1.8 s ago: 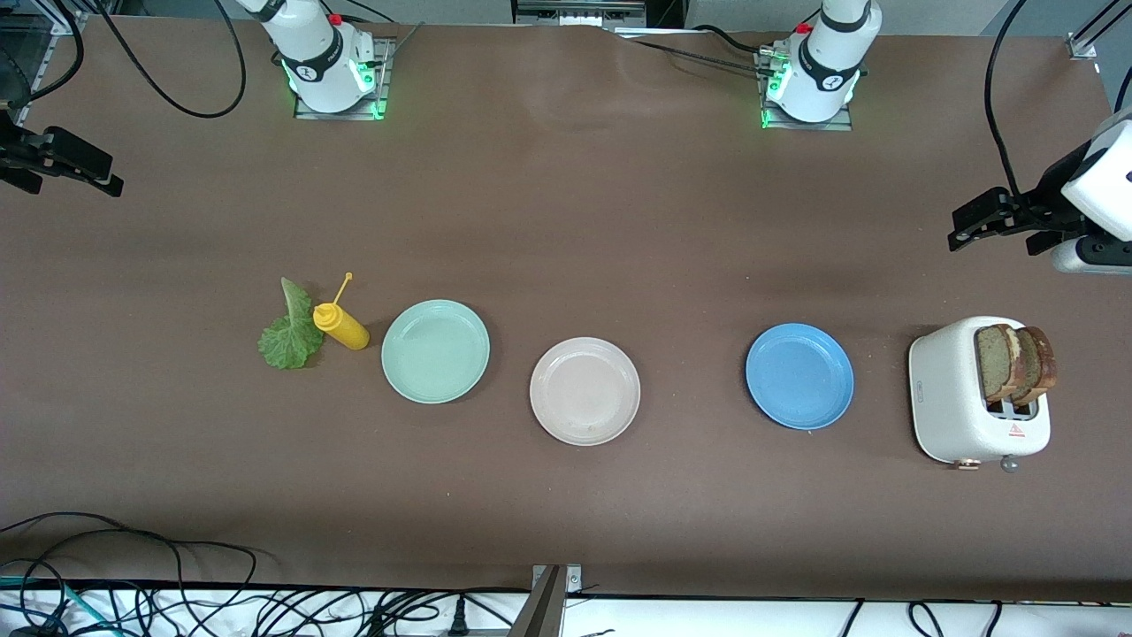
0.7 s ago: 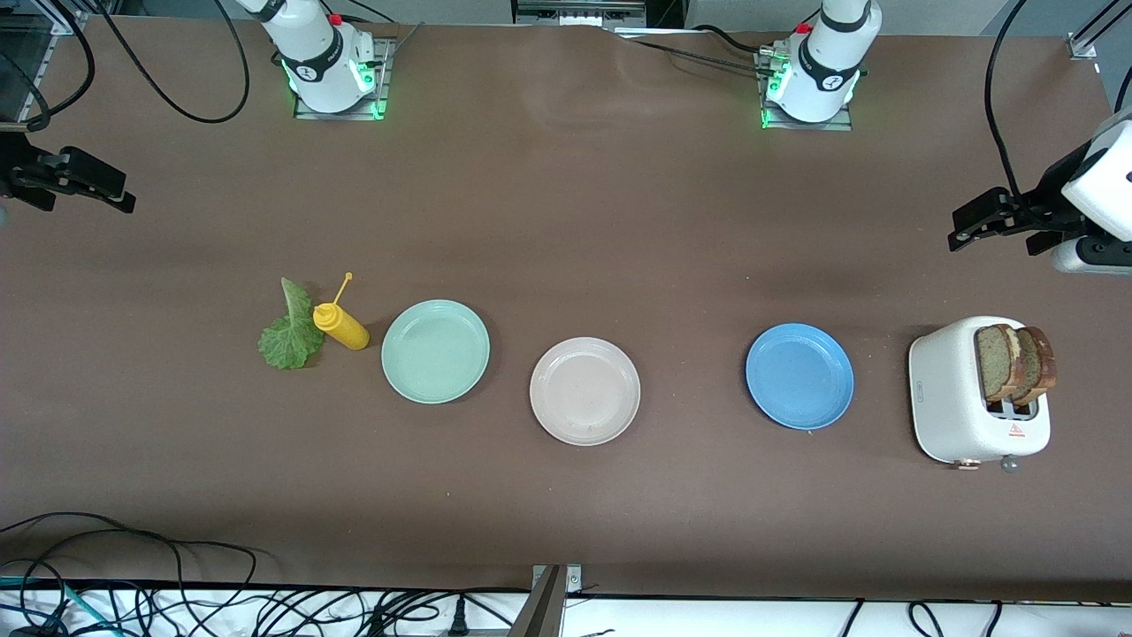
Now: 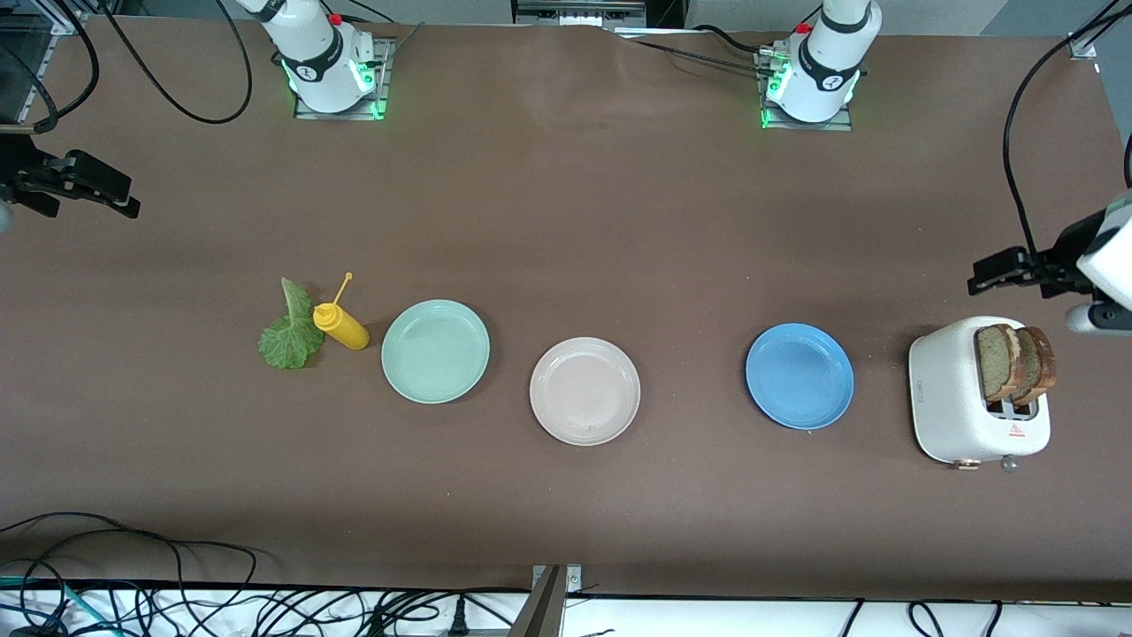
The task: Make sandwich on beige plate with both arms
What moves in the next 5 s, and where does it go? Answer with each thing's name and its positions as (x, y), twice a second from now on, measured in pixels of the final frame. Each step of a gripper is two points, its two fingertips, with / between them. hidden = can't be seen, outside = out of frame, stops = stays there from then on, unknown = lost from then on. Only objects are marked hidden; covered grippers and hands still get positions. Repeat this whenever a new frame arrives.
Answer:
robot's left gripper: (972, 287)/(1039, 290) (978, 327)/(1045, 328) (981, 356)/(1044, 355) (980, 369)/(1042, 367) (981, 374)/(1042, 372) (977, 378)/(1036, 377) (969, 380)/(1027, 379) (969, 373)/(1005, 376) (1001, 370)/(1009, 371) (1008, 368)/(1016, 369) (1035, 364)/(1041, 365)

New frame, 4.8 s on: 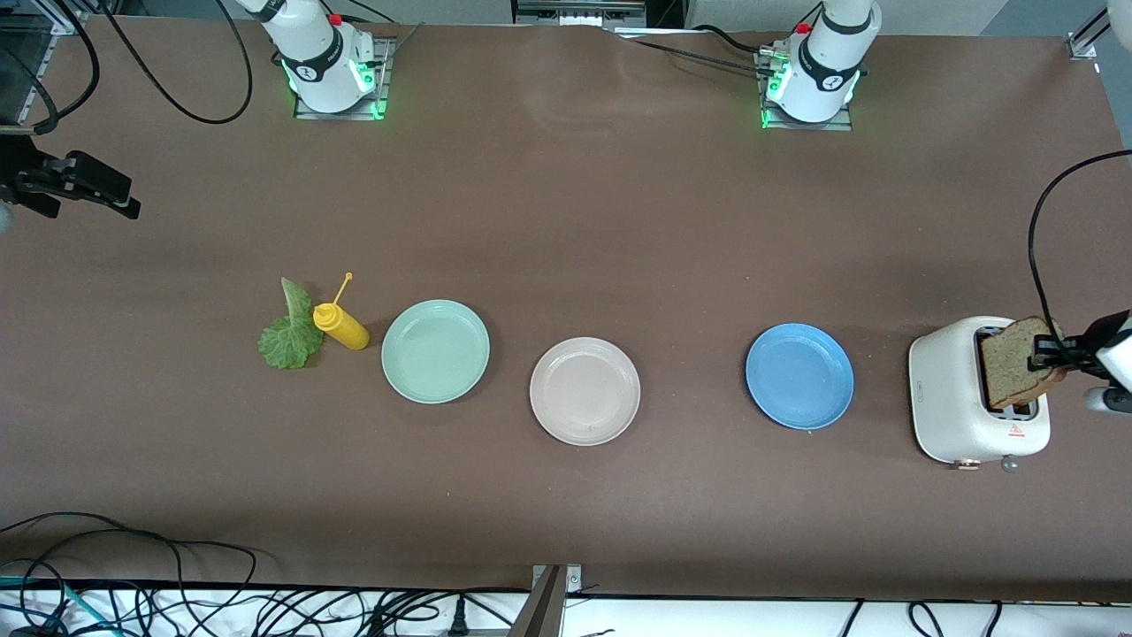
bread slice: (1017, 363) (1013, 363) (960, 368) (841, 373) (764, 368) (692, 389) (615, 394) (579, 396) stops
robot's left gripper: (1030, 364)/(1037, 365) (1030, 365)/(1036, 365) (981, 372)/(984, 371) (857, 379)/(860, 378) (777, 376)/(780, 375) (704, 396)/(706, 394) (626, 400)/(629, 398) (594, 401)/(596, 400) (588, 400)/(590, 399) (590, 398)/(593, 396) (589, 400)/(602, 394)

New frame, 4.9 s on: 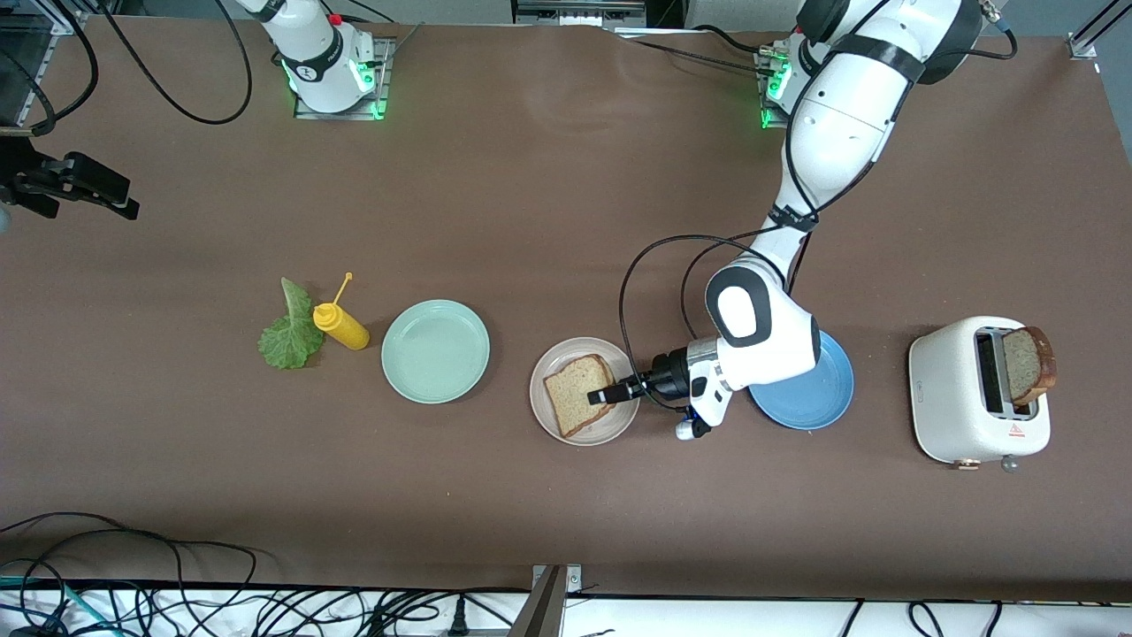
green lettuce leaf: (292, 331) (292, 331) (292, 331) (292, 331) (292, 331) (292, 331) (292, 331) (289, 335) (270, 346) (243, 354) (241, 359)
robot's left gripper: (588, 398)/(599, 393) (608, 414)/(630, 403) (634, 430)/(656, 419) (688, 450)/(714, 439) (775, 456)/(810, 444) (853, 417)/(899, 409) (903, 359)/(959, 354) (941, 321)/(1002, 323) (974, 316)/(1040, 321) (957, 320)/(1020, 323) (967, 310)/(1033, 313)
robot's right gripper: (58, 211)/(132, 212) (58, 211)/(132, 212) (61, 211)/(135, 213) (111, 248)/(176, 248) (165, 303)/(222, 302) (236, 302)/(284, 300) (267, 298)/(306, 296) (284, 299)/(290, 299) (269, 305)/(271, 305) (222, 305)/(225, 305) (242, 302)/(245, 302)

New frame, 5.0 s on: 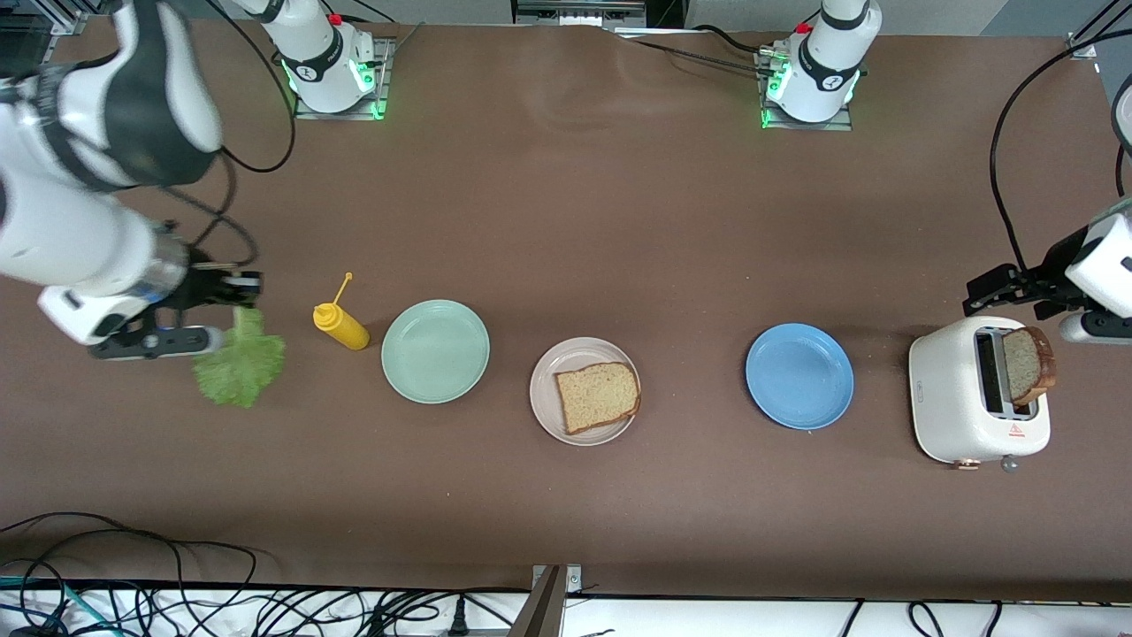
green lettuce leaf: (241, 359) (407, 365) (505, 377) (547, 385) (554, 389) stops
robot's left gripper: (967, 310)/(1033, 313) (976, 277)/(1045, 283) (974, 263)/(1044, 274) (969, 267)/(1037, 278) (970, 267)/(1038, 279) (970, 267)/(1039, 279) (970, 268)/(1038, 279) (970, 268)/(1038, 279) (986, 286)/(1058, 295) (997, 331)/(1064, 337) (1016, 360)/(1081, 366)
robot's right gripper: (242, 302)/(245, 302) (434, 314)/(436, 314) (546, 354)/(548, 355) (588, 376)/(589, 377) (596, 377)/(603, 388) (583, 362)/(603, 394) (526, 342)/(562, 374) (435, 311)/(488, 334) (278, 319)/(343, 317) (209, 327)/(257, 303) (225, 335)/(247, 293)

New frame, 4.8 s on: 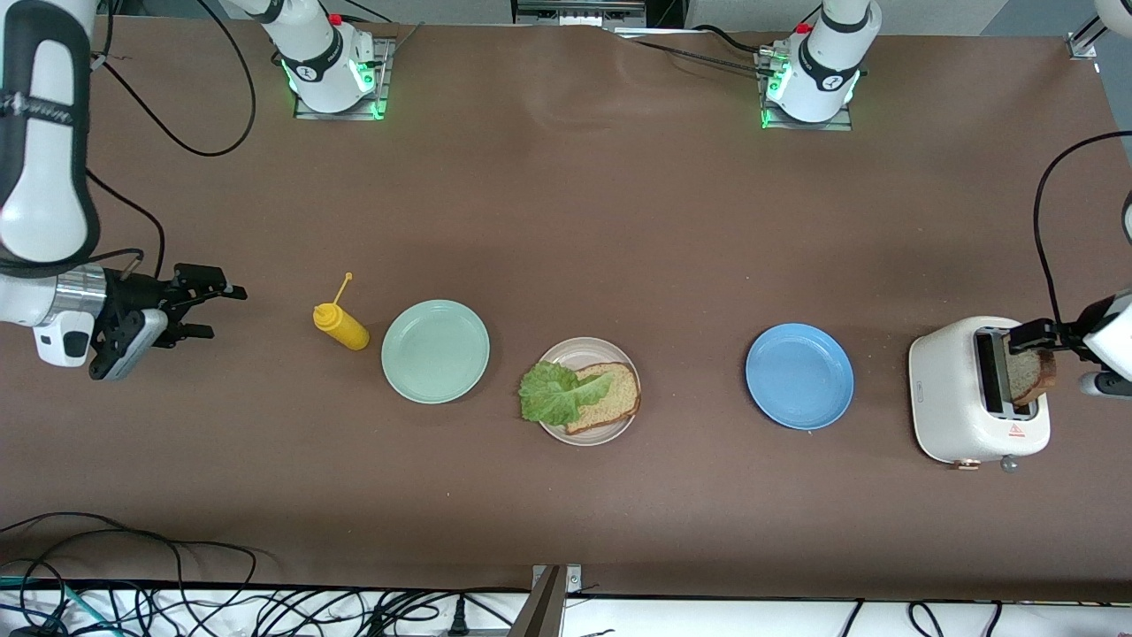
bread slice: (1022, 364) (1022, 364) (1027, 364) (1036, 365) (1044, 366) (1053, 367) (1052, 372) (1022, 383) (990, 389) (977, 388) (967, 387)
yellow mustard bottle: (341, 324) (341, 324) (341, 324) (338, 329) (326, 344) (315, 359) (323, 383) (369, 396) (428, 384) (473, 376) (458, 379)
robot's left gripper: (1014, 349)/(1079, 355) (1010, 368)/(1073, 373) (1021, 370)/(1054, 372) (1041, 369)/(1050, 370) (1041, 373)/(1047, 373) (1068, 366)/(1075, 366) (1080, 371)/(1087, 371) (1044, 380)/(1050, 380) (1016, 386)/(1021, 385) (1001, 385)/(1005, 385) (995, 386)/(998, 386)
robot's right gripper: (213, 331)/(243, 295) (251, 349)/(264, 302) (315, 356)/(320, 308) (343, 355)/(346, 308) (352, 344)/(354, 323) (341, 354)/(341, 341) (318, 383)/(319, 380) (384, 398)/(386, 395) (428, 400)/(429, 397) (474, 387)/(474, 384) (459, 391)/(459, 388)

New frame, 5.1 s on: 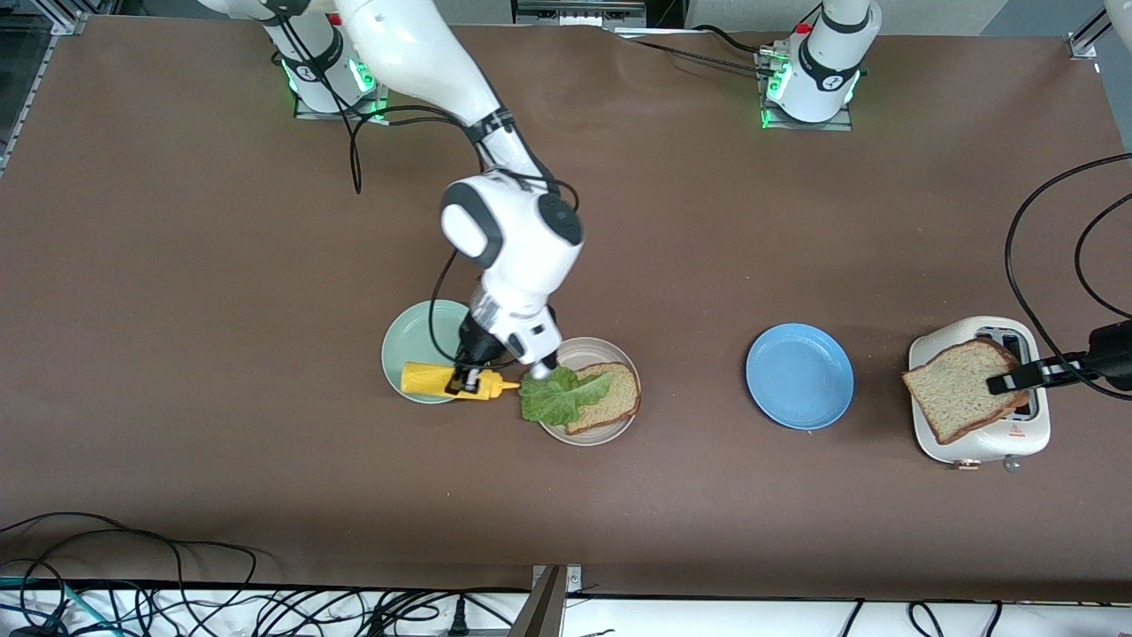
bread slice: (966, 387) (917, 389) (801, 370) (722, 366) (647, 370) (600, 378) (576, 386) (588, 396) (597, 402) stops
yellow mustard bottle: (453, 380) (390, 398) (315, 398) (298, 374) (304, 365) (313, 358) (327, 355) stops
robot's left gripper: (989, 386)/(993, 386) (936, 386)/(939, 386) (822, 370)/(824, 370) (741, 367)/(743, 366) (670, 370)/(672, 369) (607, 376)/(609, 375) (588, 383)/(590, 381) (606, 400)/(618, 396) (630, 415)/(651, 408) (664, 425)/(686, 420) (744, 407)/(778, 404)
robot's right gripper: (450, 392)/(450, 390) (393, 409)/(395, 406) (316, 402)/(318, 399) (310, 374)/(311, 371) (315, 368)/(315, 365) (323, 354)/(323, 351) (342, 358)/(342, 355) (345, 361)/(345, 358) (338, 379)/(338, 343) (294, 389)/(296, 338) (248, 393)/(250, 340)

